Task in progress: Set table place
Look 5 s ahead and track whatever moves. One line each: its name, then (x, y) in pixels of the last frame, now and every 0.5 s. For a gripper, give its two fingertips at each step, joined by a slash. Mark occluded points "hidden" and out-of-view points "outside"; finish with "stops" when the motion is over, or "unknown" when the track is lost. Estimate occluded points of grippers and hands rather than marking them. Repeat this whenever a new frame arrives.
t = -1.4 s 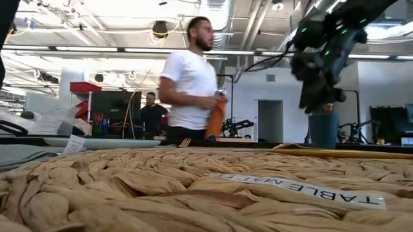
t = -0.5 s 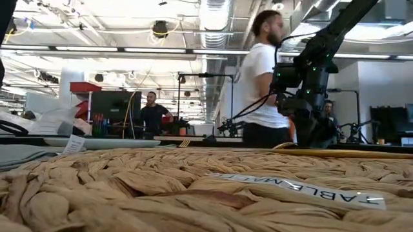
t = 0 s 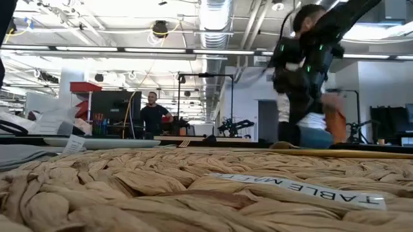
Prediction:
gold spoon with green handle: (294, 147) (294, 147) (294, 147) (294, 147) (292, 147) (279, 142) (258, 147) (258, 147) (258, 147) (269, 146) (302, 140)
right gripper: (290, 125)/(296, 125) (287, 129)/(293, 131) (284, 132)/(290, 137) (279, 137)/(285, 142) (270, 143)/(276, 145) (256, 135)/(261, 138) (258, 143)/(268, 147) (259, 149)/(277, 150) (253, 148)/(267, 150) (262, 147)/(268, 148) (281, 141)/(286, 142)

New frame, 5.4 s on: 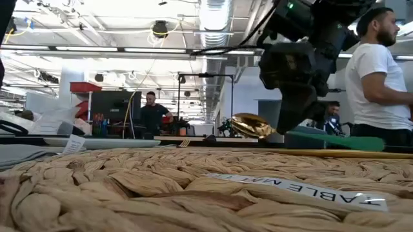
gold spoon with green handle: (307, 134) (310, 139) (312, 143) (315, 148) (315, 148) (329, 149) (342, 149) (346, 149) stops
round woven placemat: (208, 189) (208, 189) (208, 189) (208, 189) (208, 189) (232, 182) (259, 168) (264, 167) stops
gold knife: (342, 154) (342, 154) (342, 154) (342, 154) (342, 154) (321, 153) (304, 151) (308, 151) stops
left gripper: outside outside outside (223, 70)/(142, 64) (188, 162)/(176, 162) (175, 155)/(167, 153) (195, 150)/(189, 150) (190, 133)/(185, 132) (173, 112)/(167, 114) (136, 86)/(126, 95) (93, 95)/(75, 105)
right gripper: (277, 132)/(283, 134) (292, 138)/(297, 139) (306, 143)/(311, 144) (321, 149)/(326, 150) (322, 150)/(328, 150) (334, 151)/(341, 151) (359, 153)/(367, 154) (340, 129)/(347, 129) (329, 113)/(335, 114) (330, 110)/(334, 112) (330, 108)/(335, 110)

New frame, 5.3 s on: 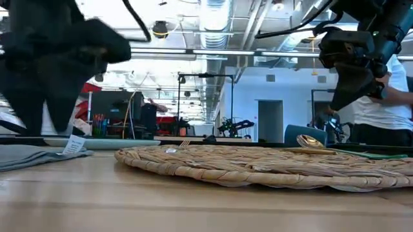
grey cloth napkin: (36, 155) (36, 155) (39, 152) (47, 119) (38, 120) (25, 131) (12, 143) (9, 145) stops
left gripper: (61, 132)/(35, 136) (42, 159)/(17, 155) (43, 155)/(33, 150) (67, 94)/(61, 91) outside outside outside outside outside outside outside

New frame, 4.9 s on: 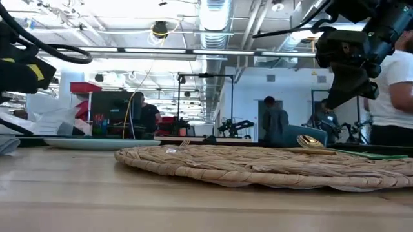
grey cloth napkin: (7, 145) (10, 142) hidden (6, 148) (24, 150) (42, 152) (59, 155) stops
left gripper: outside outside outside outside outside outside (56, 155)/(46, 153) (56, 144)/(46, 141) (163, 75)/(159, 72) (182, 119)/(175, 119) (179, 136)/(173, 135)
right gripper: (327, 108)/(331, 110) (326, 108)/(331, 110) (326, 108)/(330, 110) (327, 108)/(332, 110) (326, 107)/(331, 109) (325, 106)/(330, 108) (324, 105)/(328, 107) (324, 105)/(328, 107) (305, 97)/(310, 99) (301, 100)/(306, 102) (302, 101)/(307, 104)

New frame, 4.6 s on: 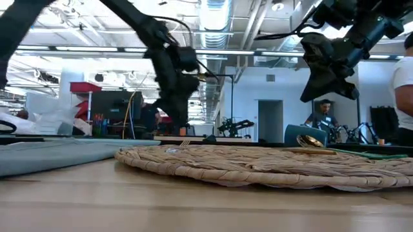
gold fork with green handle: (176, 145) (176, 145) (178, 136) (169, 100) (120, 100) (100, 119) (79, 138) (67, 150) stops
left gripper: (185, 128)/(177, 128) (178, 138)/(172, 137) (176, 136)/(172, 136) (179, 101)/(176, 100) (137, 101)/(133, 100) (112, 117)/(102, 117) (86, 133)/(71, 133) (97, 132)/(82, 130) (138, 126)/(129, 121) (141, 142)/(136, 137) (131, 142)/(124, 140)
right gripper: (300, 100)/(305, 102) (302, 101)/(307, 104) (304, 102)/(309, 105) (307, 101)/(312, 103) (315, 95)/(320, 98) (315, 95)/(320, 98) (315, 95)/(320, 98) (315, 96)/(320, 98) (315, 97)/(320, 99) (316, 99)/(321, 101) (318, 99)/(323, 102)

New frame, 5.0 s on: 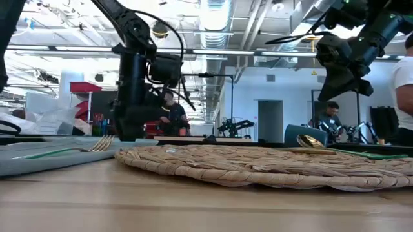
gold knife: (310, 151) (310, 151) (310, 151) (310, 151) (310, 151) (310, 151) (310, 151) (326, 152) stops
pale blue plate: (101, 143) (100, 143) (101, 142) (109, 137) (117, 133) (148, 117) (187, 95) (211, 117) (219, 118) (226, 120) (224, 143)
left gripper: (131, 142)/(124, 140) (137, 141)/(132, 138) (142, 139)/(138, 136) (142, 134)/(138, 130) (141, 128)/(139, 123) (171, 93)/(168, 88) (209, 52)/(203, 48) (257, 92)/(244, 90) (256, 94)/(242, 92) (255, 97)/(240, 94) (272, 87)/(263, 98)
right gripper: (318, 99)/(323, 102) (319, 100)/(324, 103) (320, 101)/(325, 104) (320, 102)/(325, 105) (321, 103)/(326, 105) (324, 101)/(329, 102) (327, 99)/(332, 101) (327, 99)/(332, 102) (328, 96)/(333, 99) (329, 93)/(334, 96) (322, 88)/(328, 90)

